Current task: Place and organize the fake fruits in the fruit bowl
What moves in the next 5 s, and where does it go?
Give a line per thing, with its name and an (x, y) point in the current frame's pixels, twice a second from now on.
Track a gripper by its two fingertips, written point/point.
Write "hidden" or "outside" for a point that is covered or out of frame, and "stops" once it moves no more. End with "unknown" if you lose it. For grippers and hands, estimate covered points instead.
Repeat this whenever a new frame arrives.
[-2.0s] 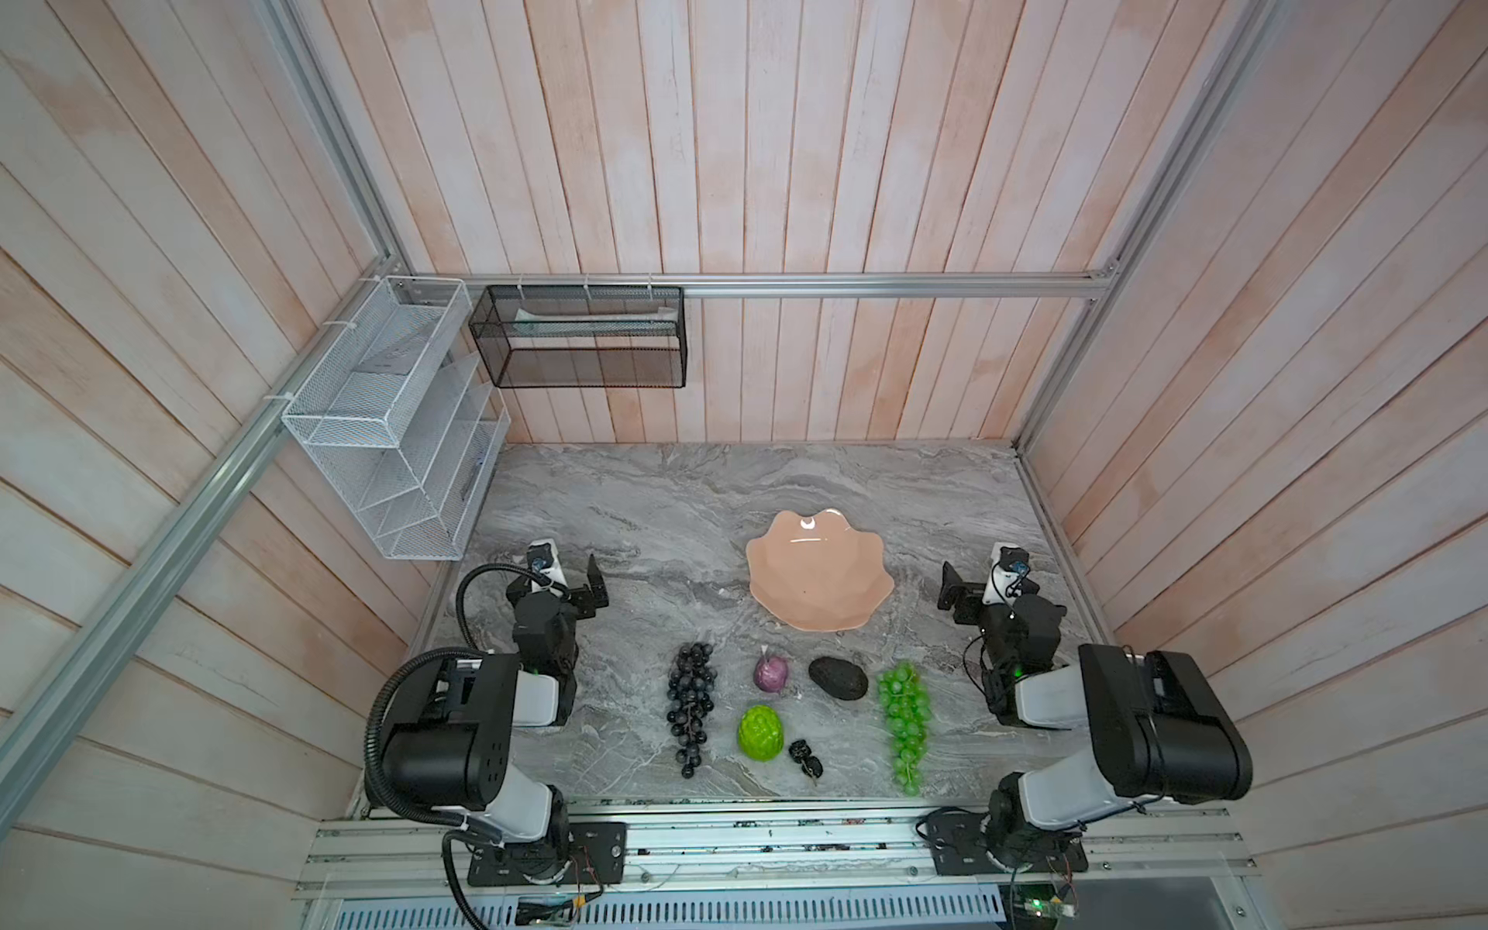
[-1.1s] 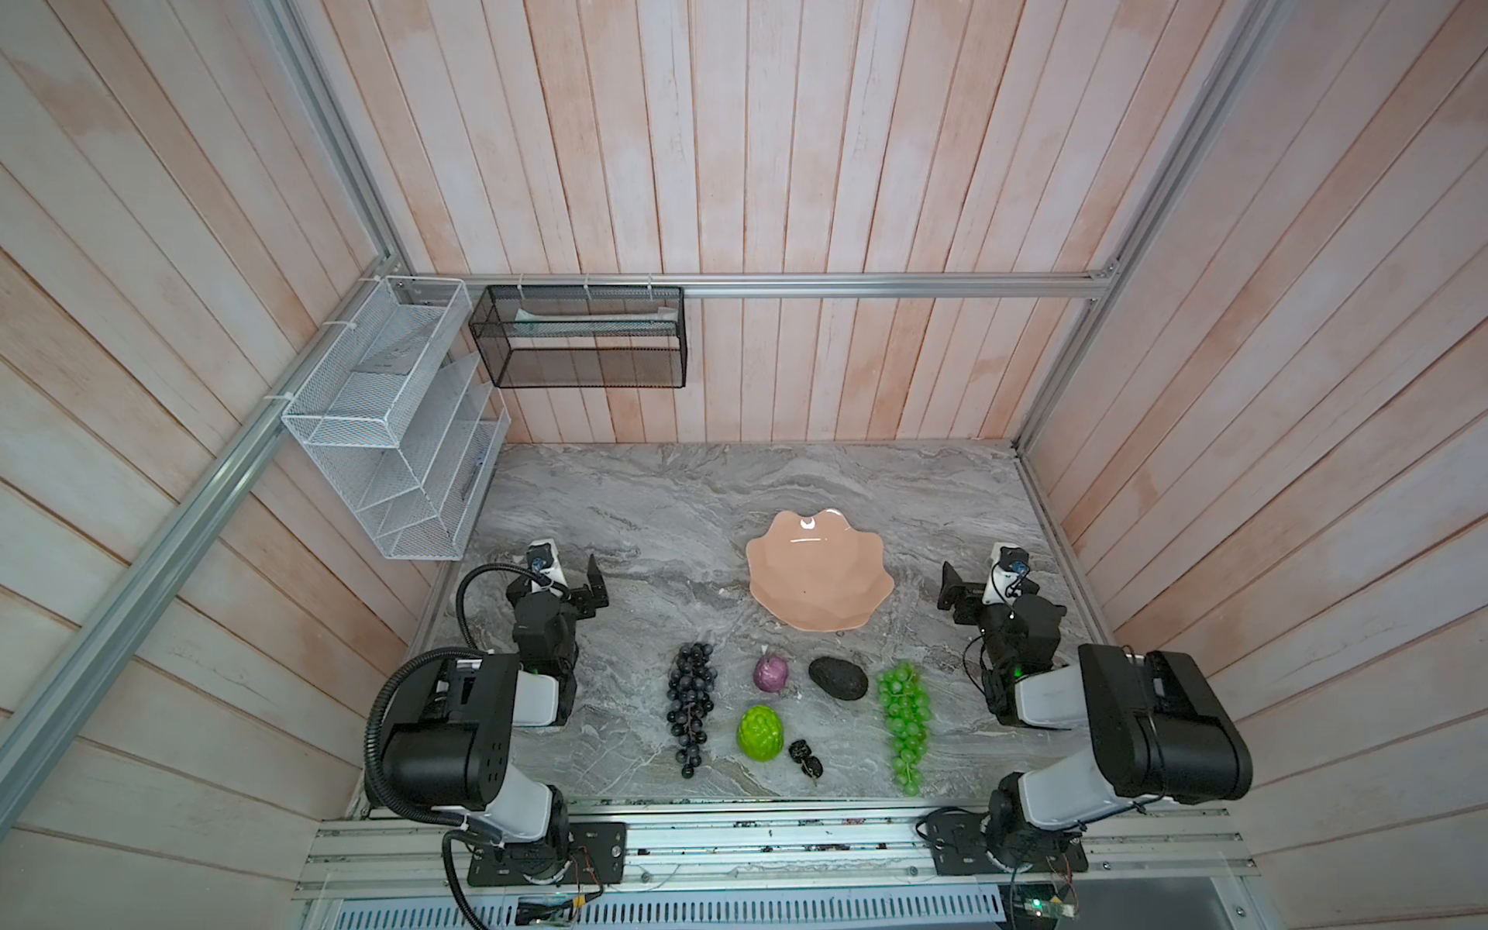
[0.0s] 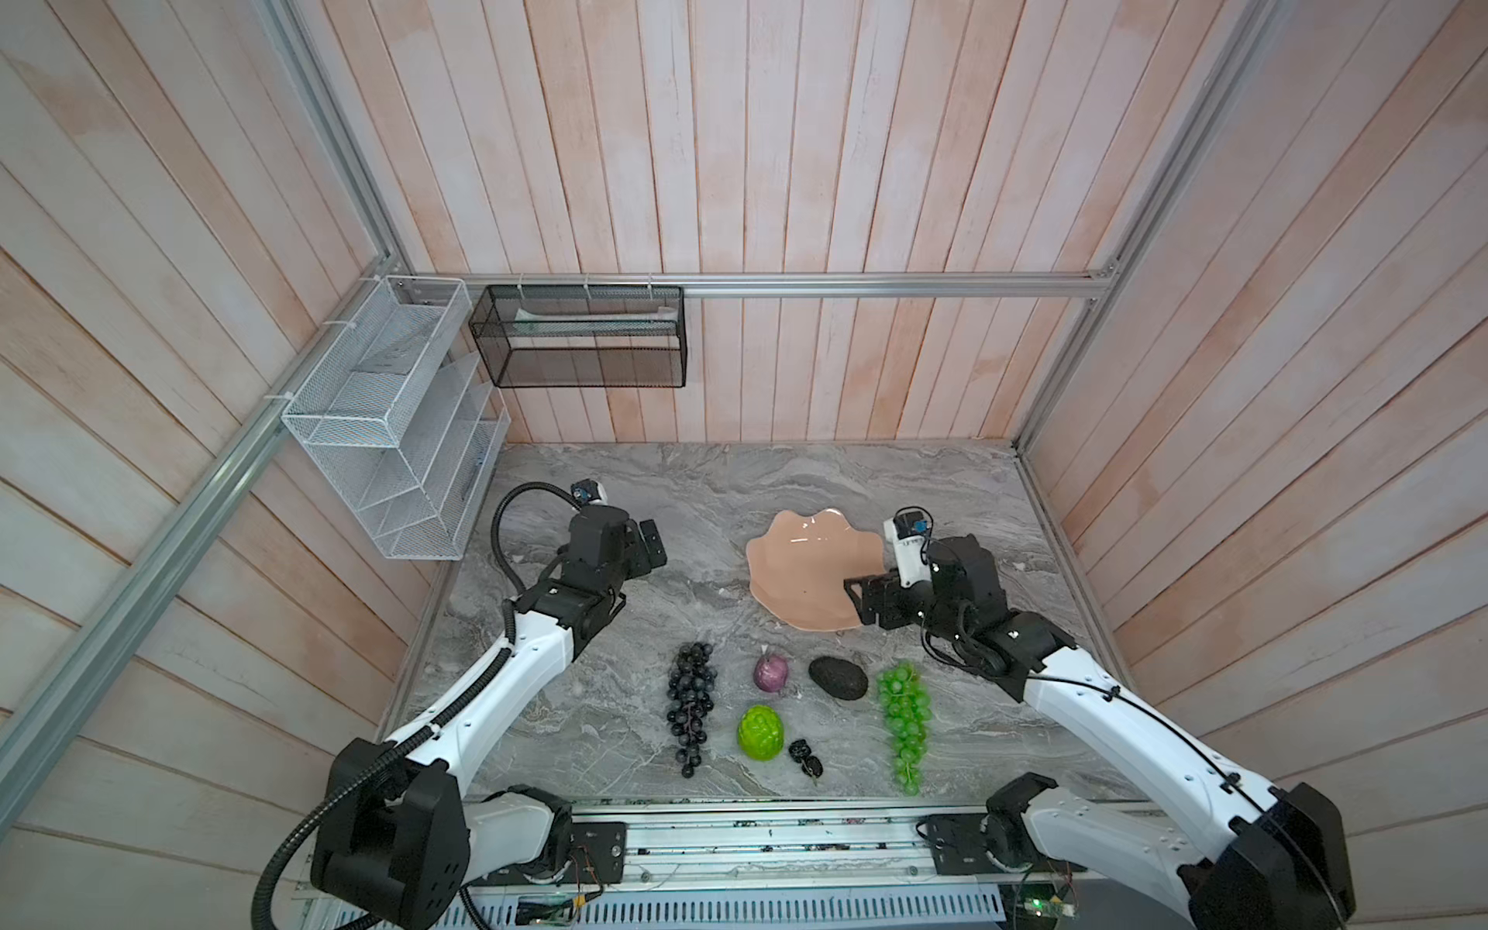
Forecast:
dark avocado: (837, 677) (837, 677) (837, 677) (838, 666) (844, 588) (832, 544) (827, 551) stops
robot's left gripper: (594, 545)/(651, 529) (613, 534)/(668, 519) (616, 530)/(671, 515) (615, 535)/(669, 519) (616, 531)/(670, 513) (607, 532)/(662, 513) (604, 532)/(660, 514) (606, 535)/(662, 517) (623, 548)/(679, 535) (730, 626)/(783, 635) (748, 663)/(795, 677)
robot's right gripper: (846, 584)/(887, 574) (813, 665)/(853, 646) (808, 682)/(844, 664) (812, 687)/(834, 677) (817, 629)/(839, 621) (816, 550)/(838, 542) (812, 554)/(833, 545) (809, 555)/(830, 547) (803, 557)/(835, 544) (817, 511)/(855, 497) (843, 543)/(881, 533)

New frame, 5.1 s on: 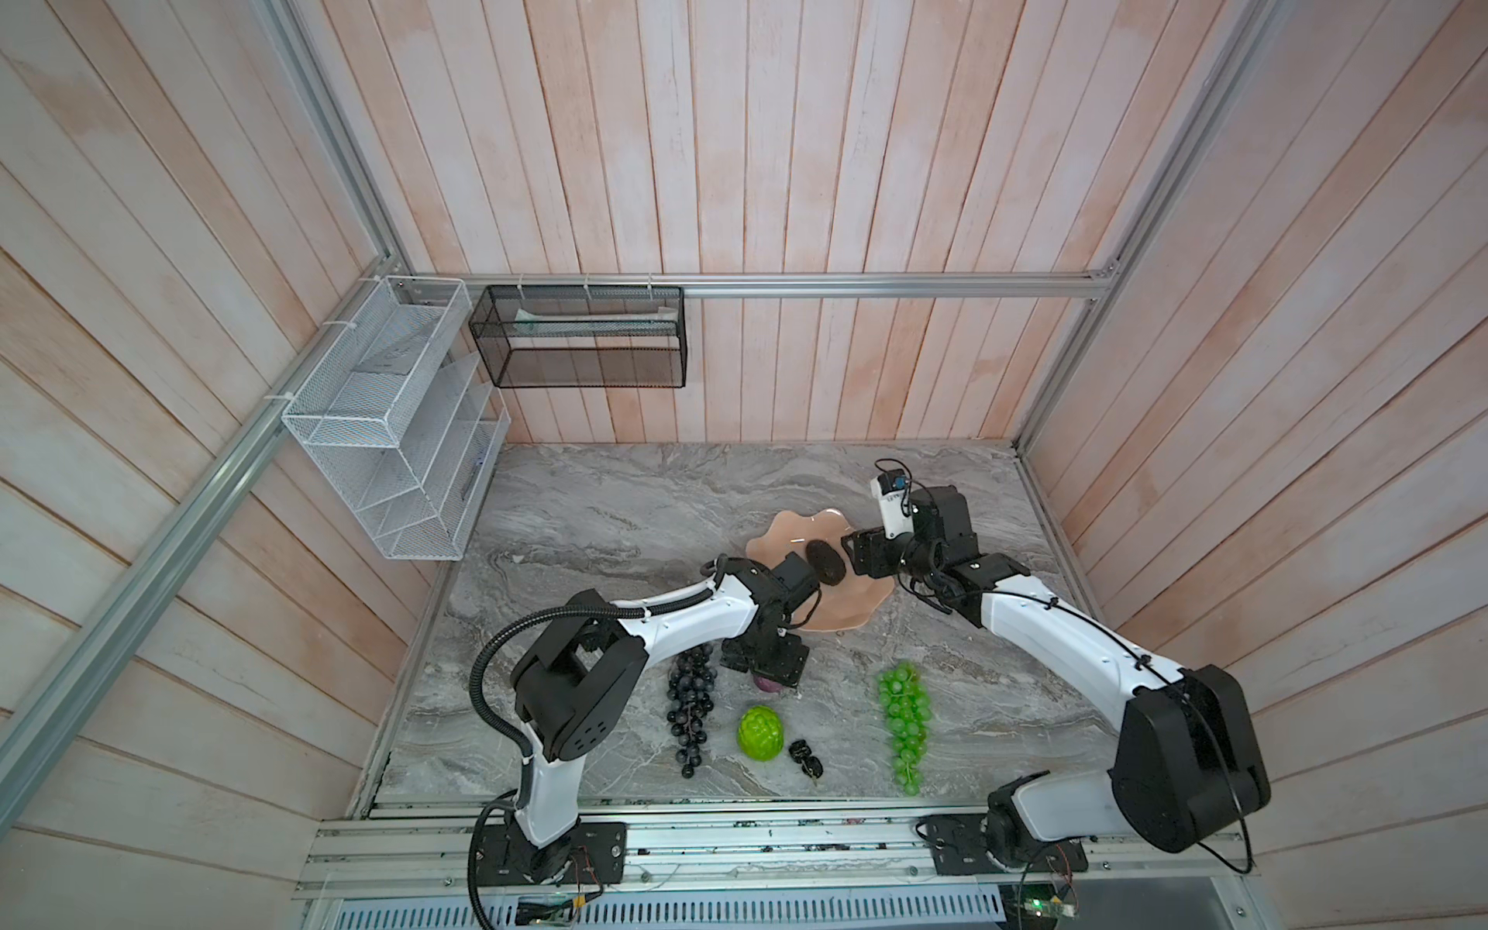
round purple fruit: (770, 672) (770, 674) hidden hidden (788, 560) (793, 565) stops
robot's left gripper: (750, 669)/(793, 683) (758, 672)/(785, 680) (758, 636)/(785, 642) (780, 551)/(805, 554) (777, 560)/(801, 564) (777, 561)/(811, 565) (774, 551)/(814, 556) (737, 577)/(781, 578) (681, 597)/(732, 595) (658, 606)/(709, 599) (654, 609)/(705, 601)
robot's right gripper: (842, 541)/(879, 531) (841, 544)/(876, 535) (841, 544)/(876, 535) (844, 539)/(879, 530) (848, 554)/(883, 544) (848, 561)/(883, 551) (851, 557)/(885, 547) (792, 617)/(823, 598) (757, 723)/(794, 693) (741, 742)/(780, 713) (742, 731)/(770, 711)

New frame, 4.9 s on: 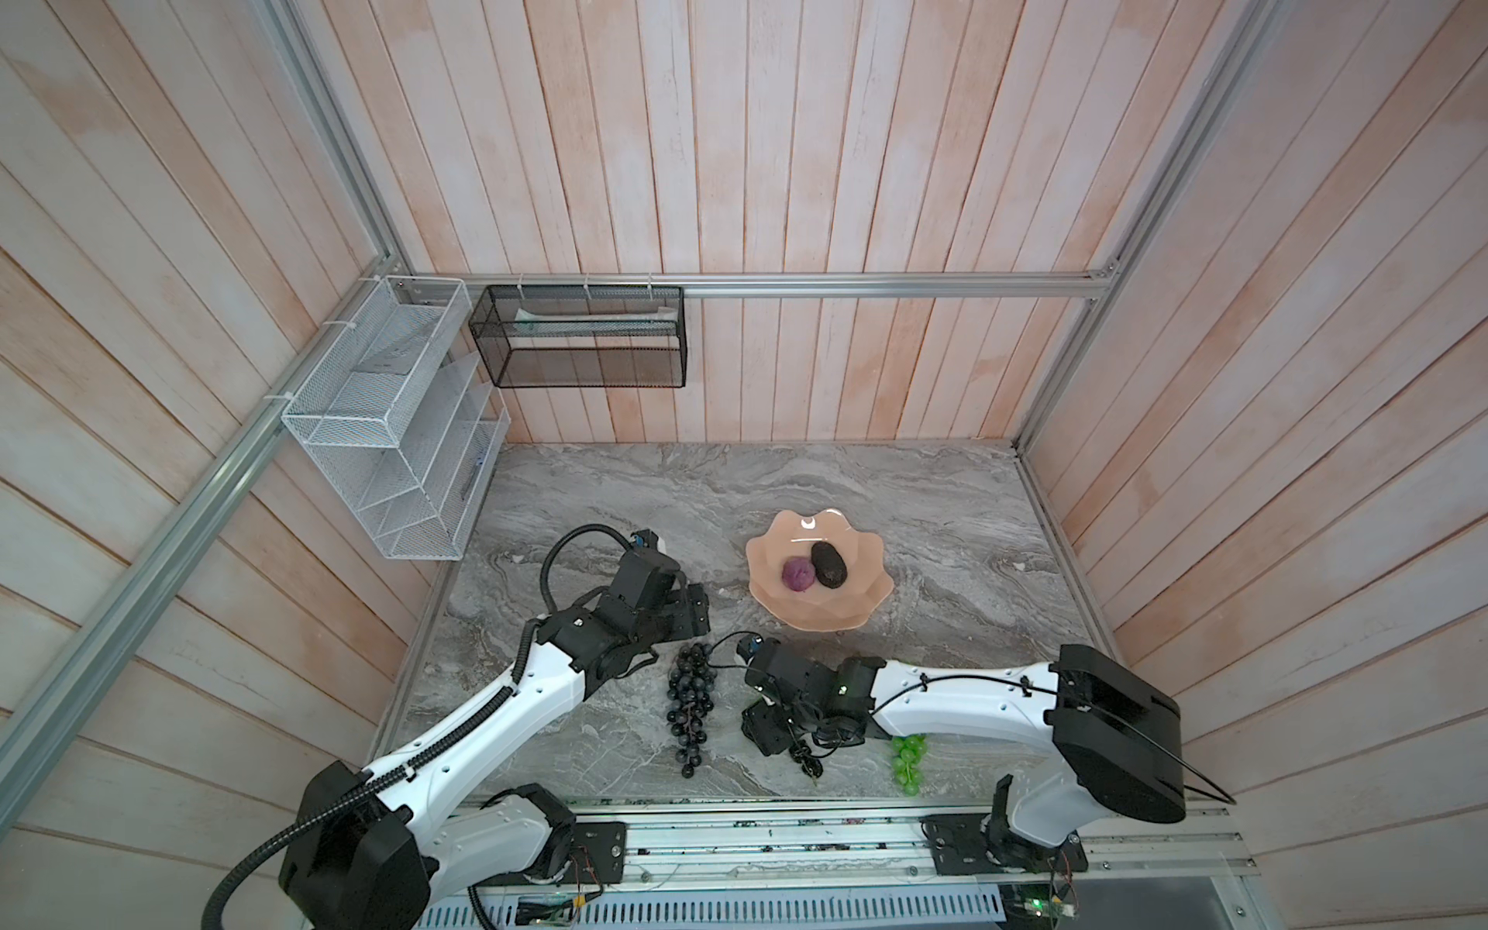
round bumpy green fruit: (763, 728) (777, 672) (828, 591) (816, 602) (814, 600) (814, 600) (814, 600) (814, 600) (814, 600) (814, 600) hidden
robot's left gripper: (655, 609)/(706, 601) (653, 608)/(703, 600) (653, 602)/(704, 594) (650, 616)/(698, 609) (662, 641)/(698, 633) (664, 653)/(698, 647) (675, 647)/(701, 643) (694, 640)/(700, 639) (697, 623)/(697, 623) (687, 635)/(704, 633) (696, 647)/(708, 646)
robot's right gripper: (745, 729)/(772, 709) (758, 679)/(786, 662) (807, 592)/(837, 581) (798, 601)/(825, 588) (791, 599)/(827, 580) (789, 571)/(828, 550) (790, 580)/(828, 561) (788, 583)/(823, 564) (786, 583)/(821, 565) stops

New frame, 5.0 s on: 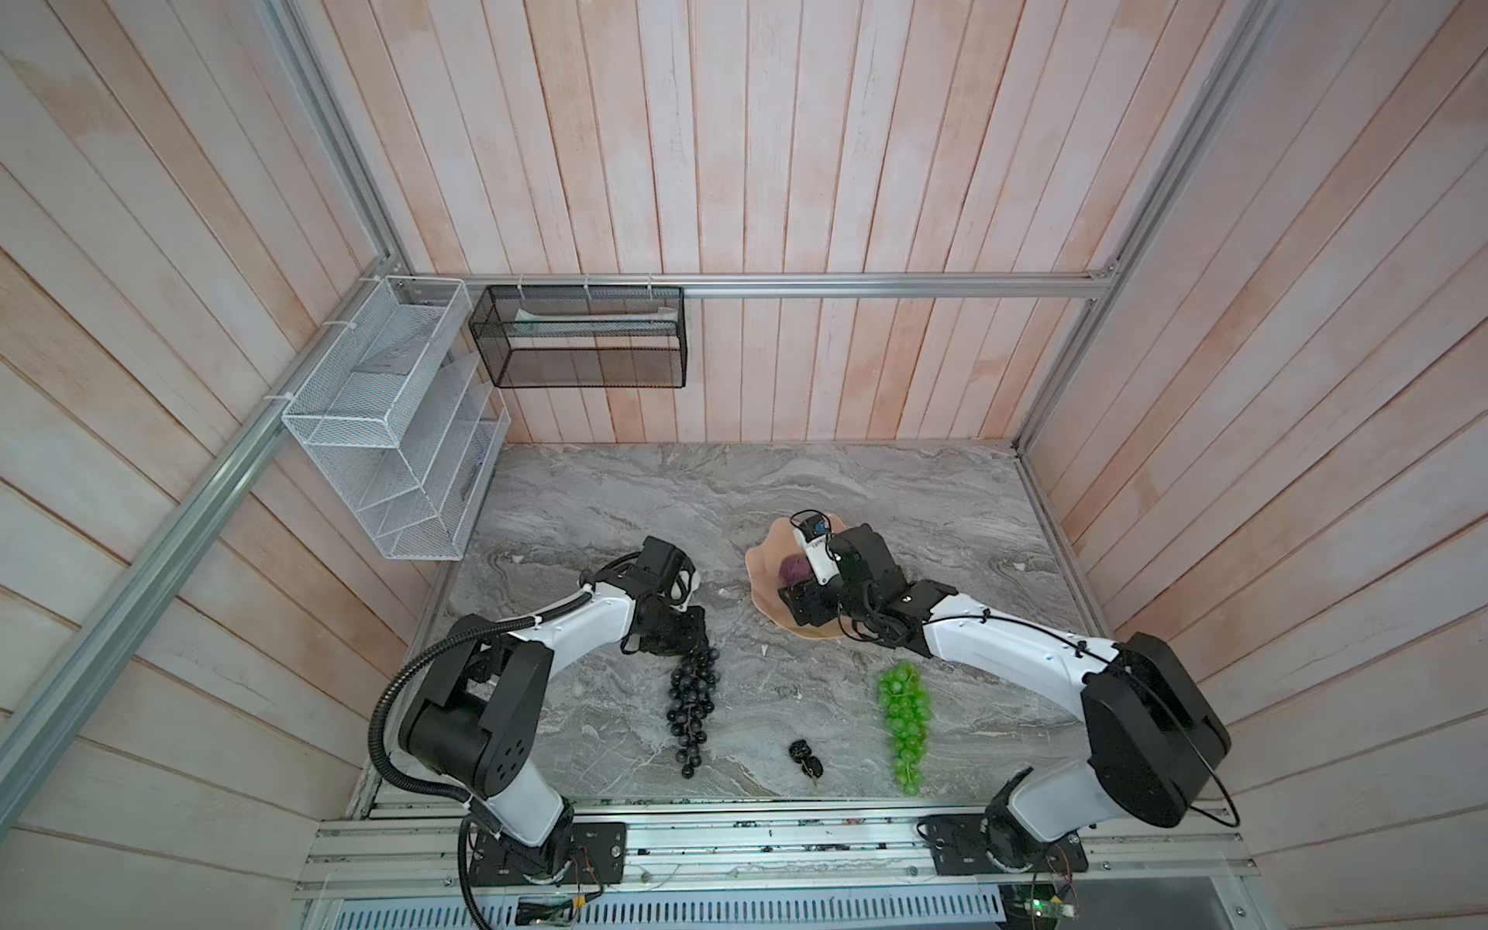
black grape bunch: (693, 704) (693, 697) (699, 664) (739, 606) (810, 576) (824, 577) (804, 584) (790, 588) stops
robot's left gripper: (698, 647)/(708, 646) (707, 635)/(707, 635) (708, 623)/(709, 623) (758, 563)/(759, 563) (833, 531)/(834, 531) (861, 525)/(862, 525) (816, 560)/(817, 560) (797, 546)/(797, 546) (790, 543)/(790, 542) (771, 540)/(791, 534) (742, 525)/(775, 520)
robot's right gripper: (780, 592)/(814, 574) (779, 597)/(813, 578) (778, 594)/(812, 575) (808, 566)/(846, 550) (864, 563)/(905, 555) (880, 560)/(922, 554) (867, 570)/(906, 563) (835, 576)/(867, 566) (802, 599)/(829, 586) (793, 596)/(820, 583) (850, 580)/(886, 574)

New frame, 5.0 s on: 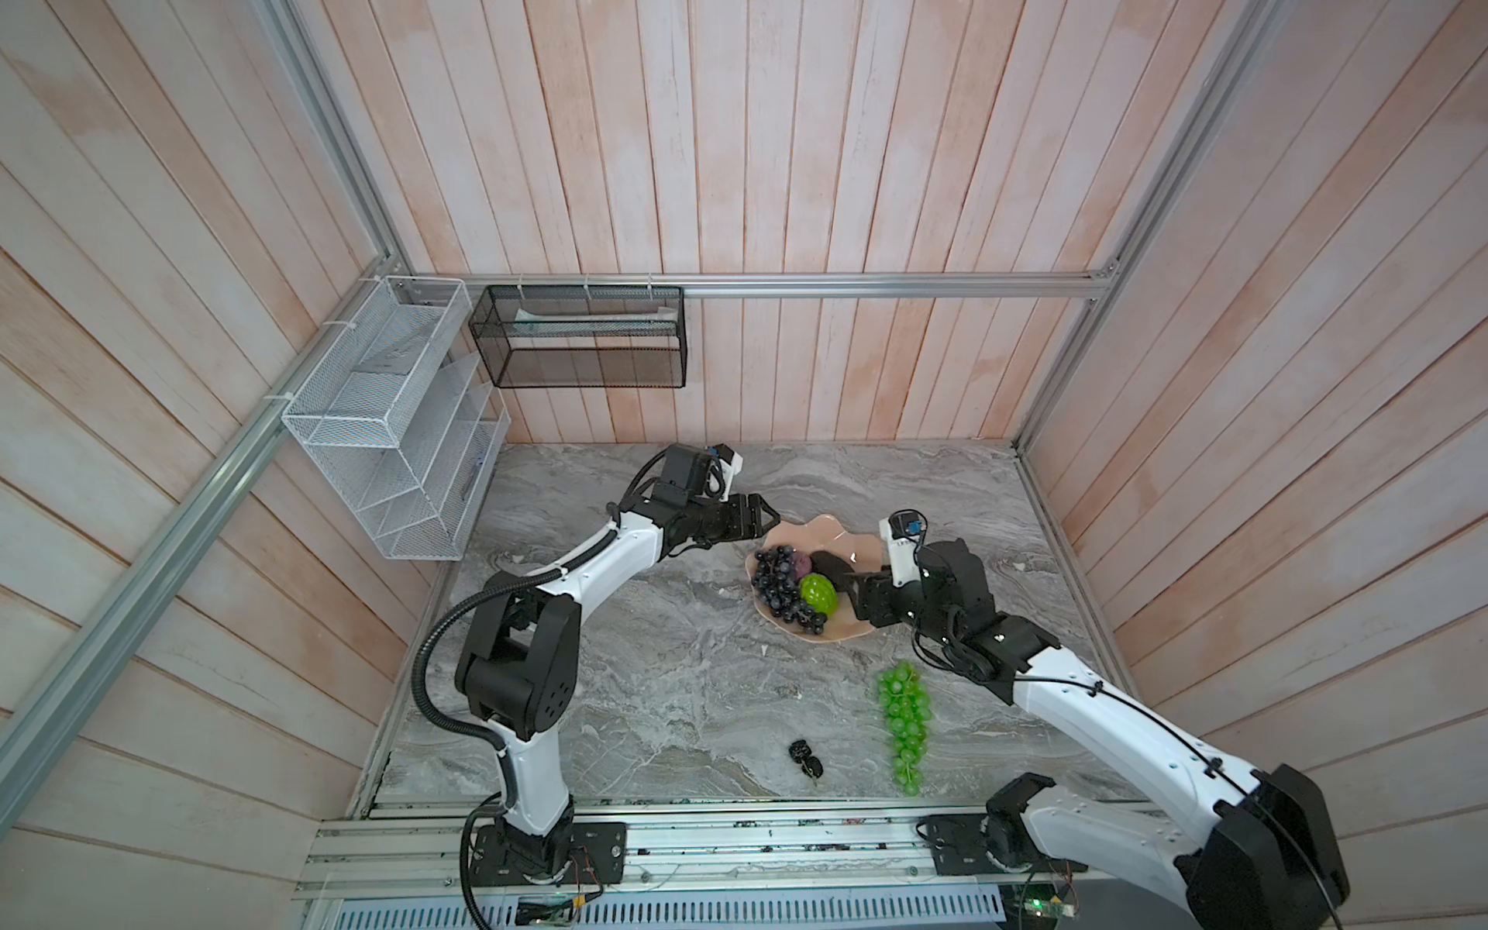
green grape bunch: (904, 723) (904, 723) (904, 723) (903, 723) (902, 719) (900, 697) (907, 609) (858, 580) (822, 585) (837, 589) (857, 589)
robot's left gripper: (746, 524)/(778, 519) (698, 553)/(736, 548) (696, 557)/(733, 552) (693, 555)/(730, 548) (692, 559)/(729, 552) (689, 562)/(726, 555) (684, 567)/(721, 558) stops
robot's right gripper: (843, 579)/(878, 571) (908, 619)/(946, 635) (899, 652)/(921, 665) (901, 660)/(910, 665) (905, 658)/(905, 658) (911, 646)/(911, 646) (923, 581)/(923, 581) (861, 546)/(861, 546) (823, 555)/(823, 555) (853, 565)/(853, 565) (869, 563)/(869, 563)

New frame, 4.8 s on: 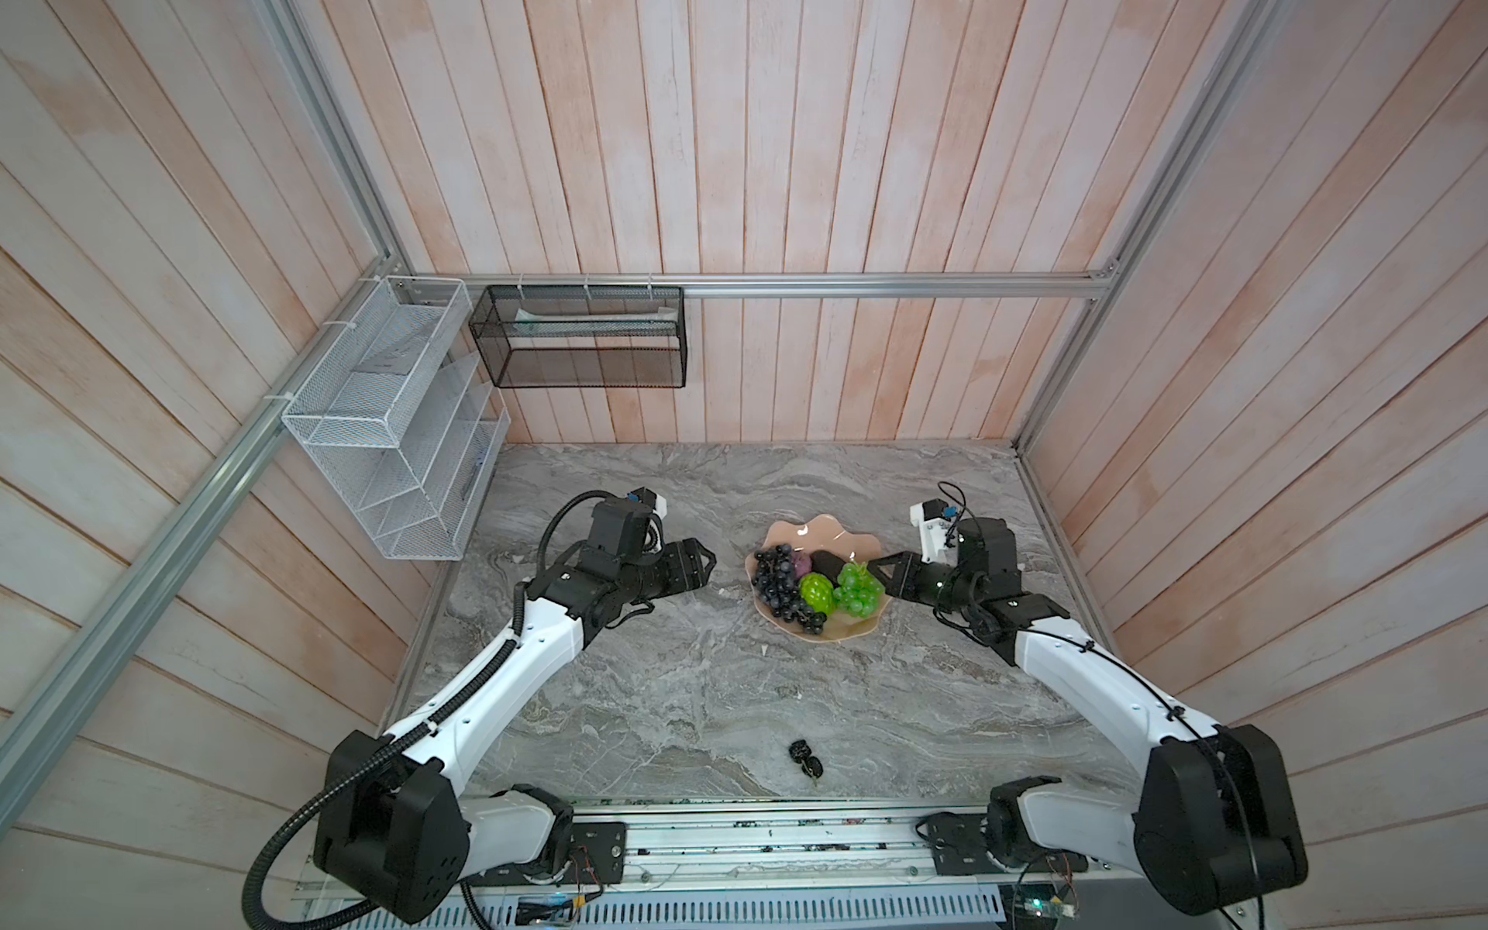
green grape bunch: (856, 591) (858, 586) (872, 544) (851, 571) (837, 588) (835, 589) (836, 592) (848, 593) stops
robot's left gripper: (676, 570)/(714, 560) (676, 571)/(714, 561) (677, 571)/(714, 561) (677, 571)/(714, 560) (676, 574)/(714, 563) (676, 577)/(713, 565) (675, 578)/(712, 567) (676, 582)/(713, 571) (678, 585)/(716, 573) (711, 627)/(752, 623) (748, 734)/(791, 741)
robot's right gripper: (869, 565)/(869, 565) (874, 556)/(874, 556) (882, 515)/(882, 515) (864, 542)/(864, 542) (848, 570)/(849, 570) (846, 553)/(847, 553) (845, 564)/(846, 564) (863, 558)/(863, 558) (867, 550)/(872, 550) (858, 535)/(882, 532) (820, 645)/(840, 635)

